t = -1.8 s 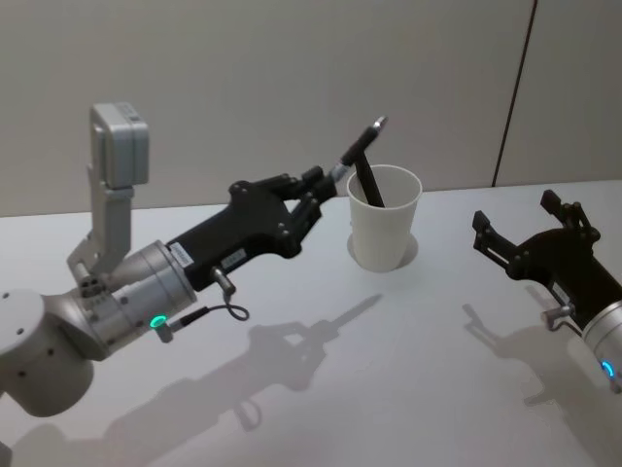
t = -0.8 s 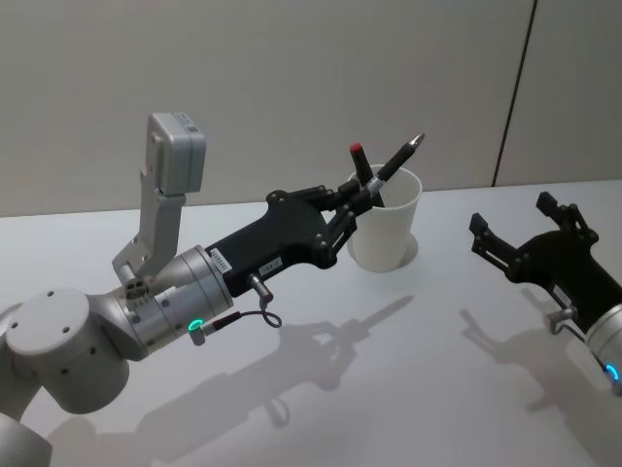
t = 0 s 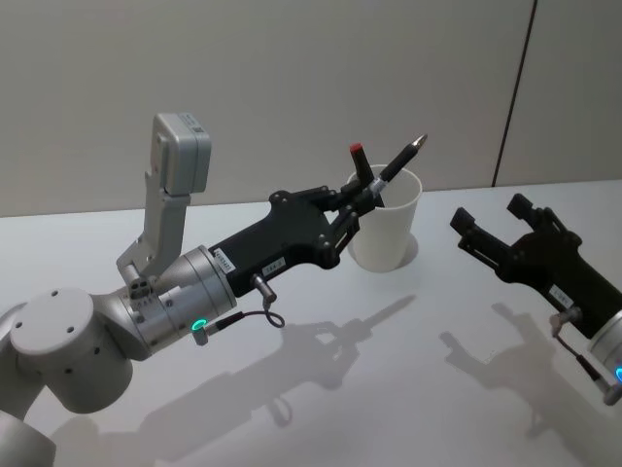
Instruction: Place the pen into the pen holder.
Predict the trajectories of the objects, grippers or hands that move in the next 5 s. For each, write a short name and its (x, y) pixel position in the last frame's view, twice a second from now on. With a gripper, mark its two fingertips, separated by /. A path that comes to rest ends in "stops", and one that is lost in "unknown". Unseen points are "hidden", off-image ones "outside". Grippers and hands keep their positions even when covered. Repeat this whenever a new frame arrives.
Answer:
robot's right gripper: (458, 213)/(513, 199) (444, 191)/(487, 187) (424, 159)/(453, 167) (401, 151)/(426, 168) (375, 155)/(402, 174) (371, 145)/(399, 165) (371, 140)/(398, 161) (371, 145)/(398, 166) (374, 142)/(399, 162) (381, 145)/(394, 156) (387, 151)/(392, 154)

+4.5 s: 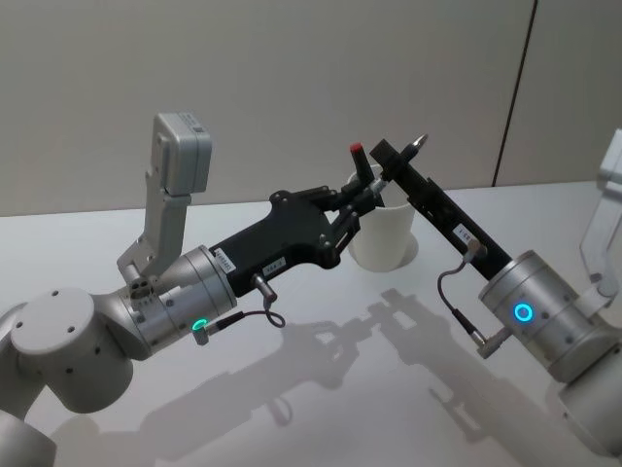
black pen with silver tip: (369, 195) (371, 196) (389, 208) (389, 209) (411, 185) (433, 154) (439, 120) (413, 116) (396, 117) (392, 124) (386, 186)
robot's left gripper: (363, 193)/(370, 199) (363, 193)/(370, 199) (362, 189)/(374, 200) (353, 179)/(389, 209) (345, 175)/(395, 216) stops
robot's right gripper: (381, 145)/(394, 156) (387, 151)/(392, 154) (389, 151)/(393, 155) (388, 151)/(392, 155) (404, 137)/(409, 140) (439, 95)/(444, 98) (437, 64)/(444, 65) (398, 66)/(406, 63) (376, 77)/(384, 72) (373, 86)/(382, 80) (372, 110)/(382, 102)

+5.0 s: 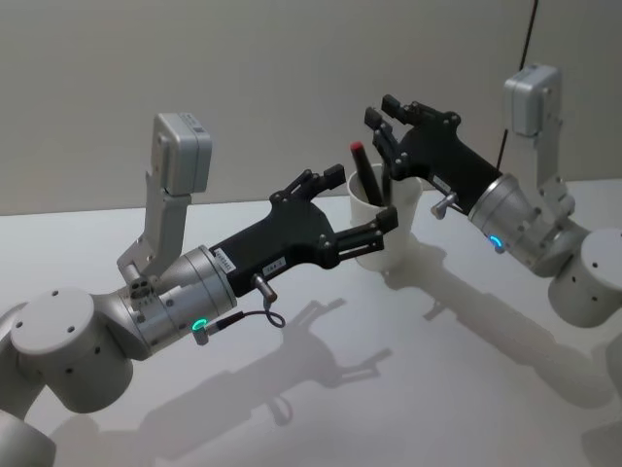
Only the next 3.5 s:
black pen with silver tip: (386, 191) (373, 198) (366, 201) stops
robot's left gripper: (345, 175)/(395, 216) (345, 175)/(395, 216) (345, 175)/(395, 216) (345, 175)/(395, 216) (326, 175)/(380, 213) (295, 172)/(353, 207) (265, 166)/(327, 198) (258, 164)/(321, 196)
robot's right gripper: (371, 111)/(383, 102) (358, 126)/(392, 100) (356, 127)/(408, 91) (383, 115)/(438, 87) (401, 135)/(458, 108) (433, 169)/(492, 145) (463, 201)/(527, 179) (479, 216)/(544, 195)

